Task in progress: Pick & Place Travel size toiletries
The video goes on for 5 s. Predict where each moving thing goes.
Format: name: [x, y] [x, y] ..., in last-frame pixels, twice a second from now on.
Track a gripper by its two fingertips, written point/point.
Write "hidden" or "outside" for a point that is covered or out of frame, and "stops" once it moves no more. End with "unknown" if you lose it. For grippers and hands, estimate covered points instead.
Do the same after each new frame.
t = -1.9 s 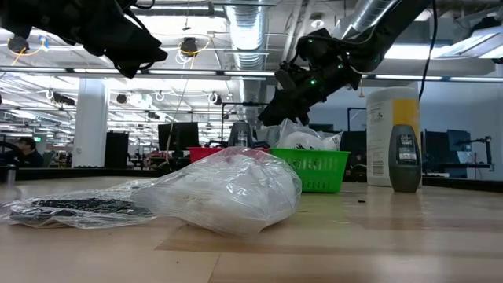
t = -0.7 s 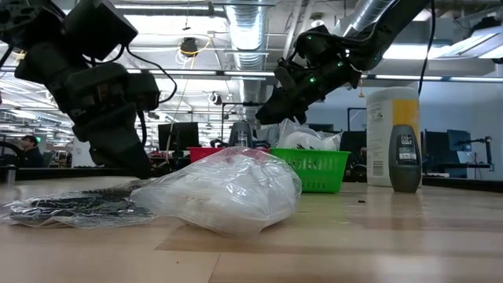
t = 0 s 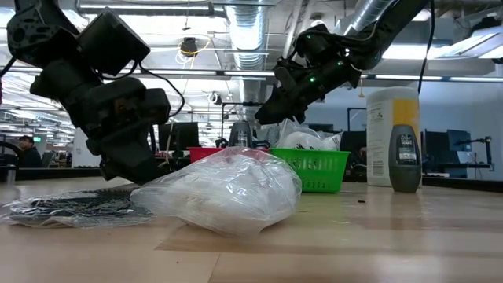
round black item in clear bag: [140, 186] [145, 181] [170, 138] [195, 96] [209, 71] [208, 74] [207, 75] [206, 74] [205, 74] [206, 75] [212, 83]
robot's left gripper: [157, 191]/[158, 187] [161, 176]/[161, 176] [176, 96]/[176, 96] [186, 50]/[186, 50] [188, 58]/[188, 58] [189, 59]/[189, 59] [189, 58]/[189, 58] [189, 58]/[189, 58] [189, 57]/[189, 57] [189, 57]/[189, 57] [187, 61]/[189, 58]
robot's right gripper: [254, 118]/[258, 122] [254, 118]/[258, 122] [254, 118]/[258, 123] [251, 111]/[253, 116] [238, 71]/[237, 80] [244, 77]/[242, 87] [239, 65]/[236, 76] [234, 52]/[231, 61] [232, 61]/[231, 65] [232, 68]/[232, 68] [236, 76]/[236, 76]

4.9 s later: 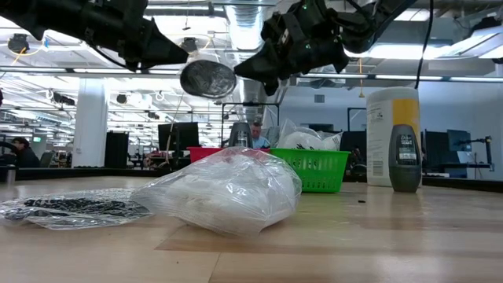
round black item in clear bag: [208, 77] [229, 106] [251, 122] [262, 131] [265, 135] [268, 139] [268, 141] stops
robot's right gripper: [233, 71]/[233, 71] [247, 94]/[247, 94] [264, 112]/[264, 112] [271, 120]/[271, 120] [274, 134]/[274, 134] [275, 136]/[275, 136] [274, 136]/[275, 136] [278, 139]/[284, 141] [287, 140]/[291, 143] [331, 130]/[332, 134] [371, 128]/[370, 136]

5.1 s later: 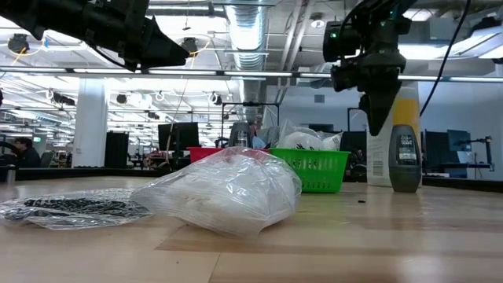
gray roll-on deodorant: [405, 159] [405, 159] [405, 159] [409, 159] [410, 160] [411, 160] [413, 160] [407, 149] [363, 101] [308, 55] [290, 39]
robot's left gripper: [186, 62]/[189, 57] [186, 62]/[189, 57] [186, 62]/[189, 57] [186, 62]/[189, 57] [186, 62]/[189, 57] [186, 62]/[189, 57] [186, 62]/[189, 57] [186, 62]/[189, 57] [187, 60]/[190, 54] [199, 43]/[200, 34] [223, 40]/[224, 30]
robot's right gripper: [376, 129]/[373, 137] [396, 143]/[393, 150] [396, 145]/[392, 152] [399, 149]/[393, 156] [412, 167]/[404, 171] [411, 167]/[403, 172] [414, 168]/[407, 171] [418, 166]/[411, 170] [363, 108]/[358, 115] [300, 51]/[296, 61] [283, 33]/[278, 44]

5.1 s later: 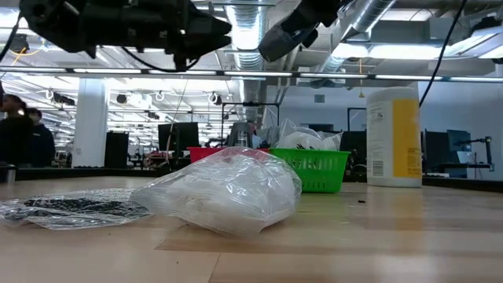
gray roll-on deodorant: [288, 37] [288, 37] [289, 39] [289, 42] [289, 42] [284, 45] [258, 59] [233, 77] [224, 111] [228, 128] [224, 133]
robot's left gripper: [230, 40]/[232, 30] [260, 48]/[262, 38] [281, 53]/[286, 41] [281, 53]/[286, 42] [282, 53]/[286, 42] [282, 54]/[286, 43] [268, 69]/[272, 59] [220, 90]/[221, 79] [212, 118]/[215, 110] [217, 137]/[221, 128] [217, 135]/[222, 126]

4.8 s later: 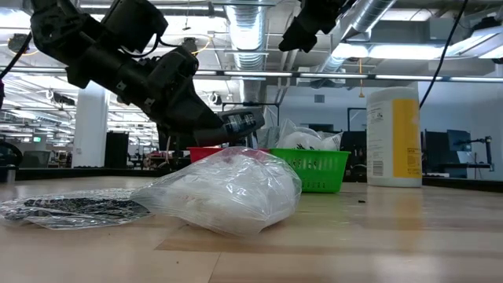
gray roll-on deodorant: [229, 127] [216, 141] [223, 149] [232, 155] stops
clear bag of white cotton: [225, 191] [225, 191] [225, 191] [225, 191] [225, 191] [225, 191] [226, 190] [232, 189] [243, 151] [251, 71] [256, 58]
robot's left gripper: [217, 135]/[222, 127] [218, 135]/[222, 126] [220, 117]/[224, 106] [201, 88]/[192, 68] [183, 119]/[169, 92] [190, 161]/[177, 133] [192, 193]/[181, 169] [190, 191]/[189, 190] [223, 145]/[223, 145] [227, 54]/[227, 54] [237, 45]/[237, 45]
robot's right gripper: [284, 41]/[280, 49] [284, 41]/[280, 50] [284, 41]/[280, 50] [285, 42]/[281, 51] [292, 46]/[287, 55] [307, 50]/[301, 60] [311, 51]/[305, 60] [311, 51]/[305, 60] [311, 51]/[305, 60] [316, 54]/[310, 63] [305, 50]/[300, 59]

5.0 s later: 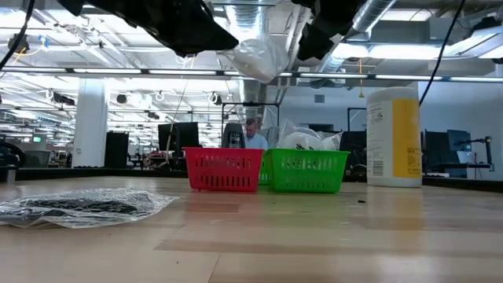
clear bag of white cotton: [256, 58] [258, 61] [262, 53] [260, 61] [259, 68] [258, 67] [258, 68] [271, 95] [288, 124] [306, 132] [307, 136]
robot's left gripper: [237, 45]/[237, 45] [239, 50]/[239, 50] [245, 38]/[245, 38] [244, 53]/[244, 53] [244, 54]/[244, 54] [244, 52]/[244, 52] [244, 52]/[244, 52] [244, 53]/[244, 53] [241, 57]/[243, 55] [241, 57]/[243, 55] [241, 50]/[242, 47]
robot's right gripper: [305, 50]/[300, 59] [288, 38]/[284, 47] [278, 50]/[274, 62] [290, 86]/[283, 97] [289, 85]/[283, 95] [278, 79]/[273, 89] [282, 87]/[281, 88] [287, 90]/[287, 90] [305, 105]/[305, 105] [319, 117]/[319, 117] [321, 130]/[321, 130]

